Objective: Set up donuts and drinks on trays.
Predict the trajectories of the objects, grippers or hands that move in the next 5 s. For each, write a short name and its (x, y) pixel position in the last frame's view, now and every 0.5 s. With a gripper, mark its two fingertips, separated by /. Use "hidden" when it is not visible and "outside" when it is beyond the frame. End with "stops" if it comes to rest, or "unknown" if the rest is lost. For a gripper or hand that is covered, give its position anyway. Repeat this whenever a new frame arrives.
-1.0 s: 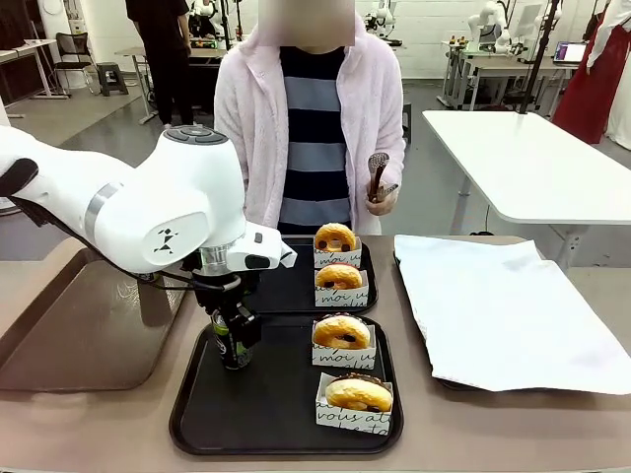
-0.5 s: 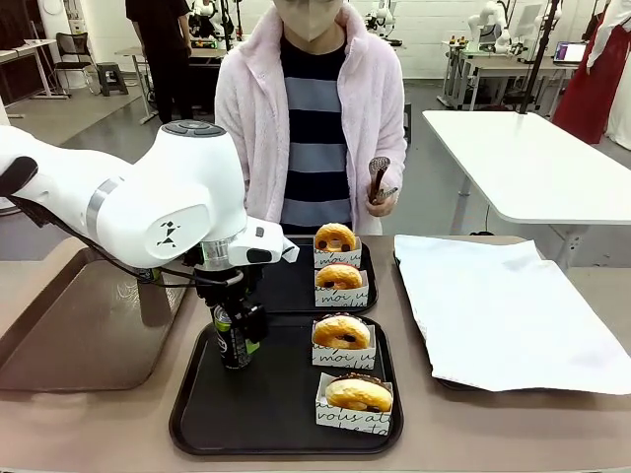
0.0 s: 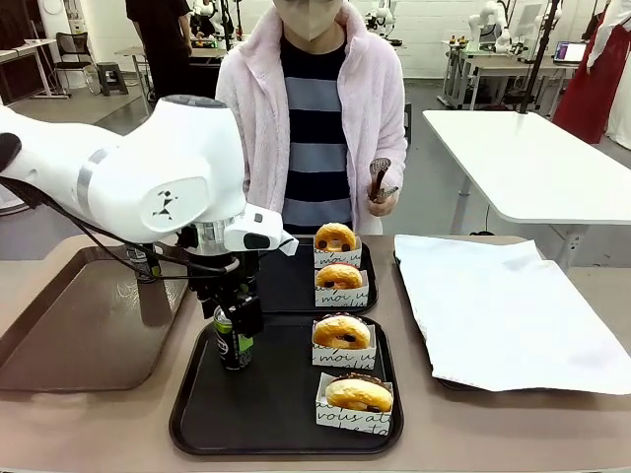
robot's left gripper: (244, 346)/(213, 317) (239, 338)/(207, 307) (238, 338)/(206, 307) (233, 333)/(200, 304) (138, 295)/(98, 278) (73, 276)/(27, 275) (77, 274)/(30, 276) (75, 272)/(28, 276) (30, 230)/(8, 259) outside outside

